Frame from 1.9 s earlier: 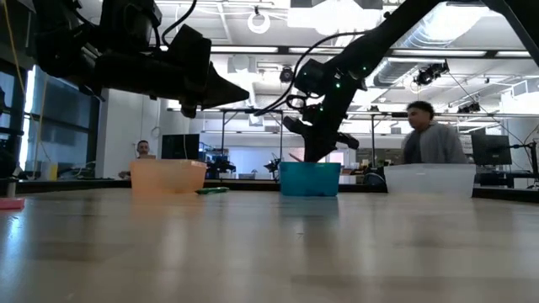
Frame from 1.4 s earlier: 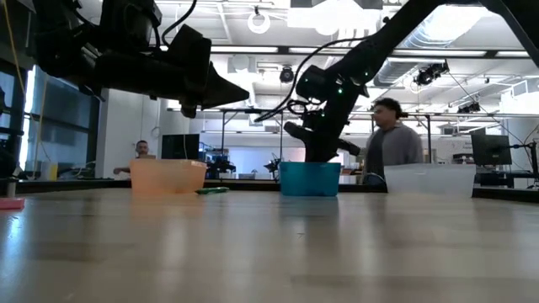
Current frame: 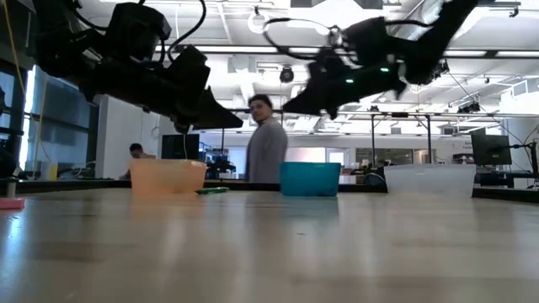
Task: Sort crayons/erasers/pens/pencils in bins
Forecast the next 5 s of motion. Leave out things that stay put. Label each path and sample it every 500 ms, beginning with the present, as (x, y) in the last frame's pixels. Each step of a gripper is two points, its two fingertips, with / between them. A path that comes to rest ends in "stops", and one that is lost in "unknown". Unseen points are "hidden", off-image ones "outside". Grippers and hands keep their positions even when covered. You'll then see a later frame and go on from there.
pink eraser: (3, 204) (3, 204) (3, 204) (3, 204) (2, 204) (36, 191) (106, 182) (93, 200) (93, 200) (93, 200) (110, 192)
robot's left gripper: (242, 124)/(242, 124) (236, 124)/(236, 124) (117, 137)/(112, 136) (24, 171)/outside (9, 205)/outside (13, 191)/(2, 192) (137, 148)/(137, 148) (123, 165)/(123, 164) (83, 190)/(93, 189) (72, 202)/(75, 204) (86, 200)/(86, 201)
robot's right gripper: (281, 109)/(281, 109) (336, 106)/(336, 106) (348, 106)/(348, 106) (348, 105)/(348, 105) (348, 105)/(348, 105) (348, 106)/(348, 106) (348, 107)/(348, 107) stops

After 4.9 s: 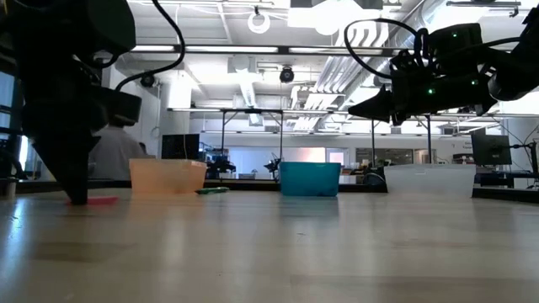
pink eraser: (92, 200) (184, 159) (253, 143) (283, 141) (290, 140) (307, 129) (361, 126) (412, 136) hidden hidden hidden
robot's left gripper: (80, 201)/(81, 202) (174, 163)/(175, 162) (252, 140)/(254, 139) (277, 141)/(279, 142) (280, 137)/(283, 137) (258, 122)/(264, 122) (246, 117)/(252, 113) (247, 112)/(251, 110) (248, 115)/(250, 114) (245, 134)/(245, 134) (216, 161)/(221, 160)
robot's right gripper: (348, 111)/(348, 111) (340, 113)/(340, 113) (303, 119)/(305, 130) (283, 134)/(288, 148) (283, 138)/(284, 139) (285, 131)/(285, 132) (359, 123)/(359, 123) (415, 151)/(415, 150) (416, 173)/(418, 172) (410, 165)/(416, 163) (365, 118)/(365, 118)

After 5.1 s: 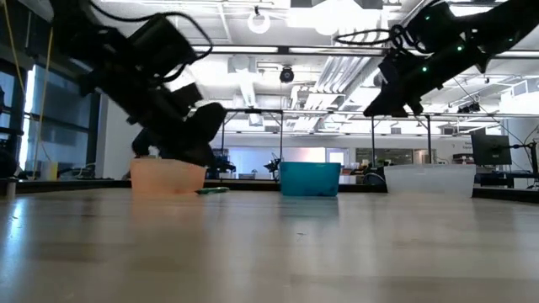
green pen: (212, 190) (212, 190) (212, 190) (212, 190) (214, 190) (214, 190) (222, 191) (234, 191) stops
robot's left gripper: (208, 163)/(215, 163) (196, 180)/(213, 180) (192, 192)/(210, 191) (197, 194)/(208, 194) (203, 194)/(203, 194) (222, 185)/(229, 185) (208, 191)/(226, 191) (226, 192)/(240, 194) (243, 189)/(247, 189) (251, 146)/(252, 145) (248, 174)/(252, 174)
robot's right gripper: (364, 114)/(364, 114) (355, 98)/(355, 98) stops

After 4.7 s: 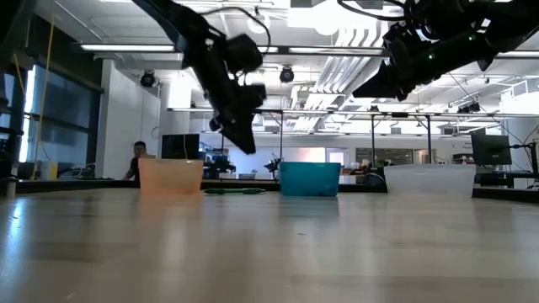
green pen: (234, 191) (235, 191) (236, 192) (236, 188) (236, 177) (250, 158) (272, 107) (282, 71) (297, 44) (301, 39) (303, 40)
robot's left gripper: (250, 151)/(253, 150) (242, 183)/(246, 184) (235, 195)/(237, 196) (225, 196)/(225, 196) (228, 181)/(228, 180) (240, 167)/(241, 166) (275, 106)/(275, 104) (280, 76)/(280, 75) (299, 47)/(299, 46) (302, 42)/(302, 41) (301, 53)/(301, 47)
robot's right gripper: (353, 95)/(353, 95) (353, 94)/(353, 94) (352, 92)/(352, 92) (352, 92)/(352, 92) (352, 92)/(352, 92) (353, 95)/(353, 95) (330, 88)/(330, 88) (319, 45)/(316, 59) (310, 12)/(305, 32) (298, 10)/(295, 27) (297, 18)/(296, 20)

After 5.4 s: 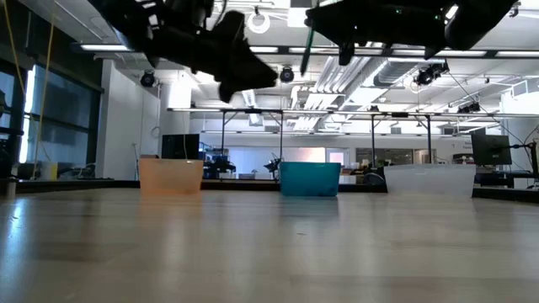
green pen: (311, 35) (359, 47) (407, 58) (456, 70) (502, 58) hidden hidden hidden hidden hidden hidden
robot's left gripper: (278, 81)/(280, 75) (185, 150)/(186, 150) (201, 167)/(201, 167) (211, 161)/(211, 161) (207, 142)/(207, 142) (219, 113)/(219, 113) (225, 108)/(225, 108) (226, 106)/(226, 106) (230, 101)/(230, 101) (224, 80)/(224, 80) (210, 72)/(210, 72)
robot's right gripper: (305, 14)/(305, 16) (335, 34)/(334, 36) (374, 60)/(374, 62) (419, 68)/(421, 71) (532, 71)/(535, 73) outside outside outside outside (372, 90)/(372, 90) (330, 70)/(330, 70)

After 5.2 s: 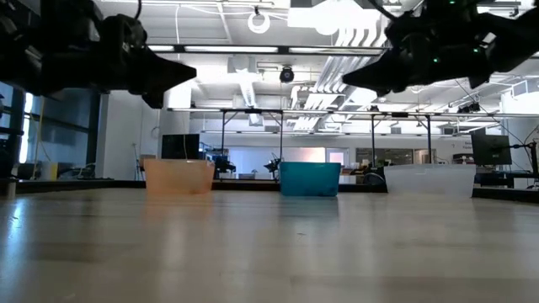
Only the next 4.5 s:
robot's left gripper: (198, 73)/(198, 73) (180, 71)/(180, 71) (171, 77)/(171, 77) (155, 81)/(155, 81) (152, 91)/(152, 91) (146, 75)/(146, 75) stops
robot's right gripper: (340, 80)/(340, 80) (381, 85)/(381, 85) (402, 81)/(402, 81) (410, 77)/(410, 77) (408, 88)/(408, 88) (409, 94)/(409, 94) stops

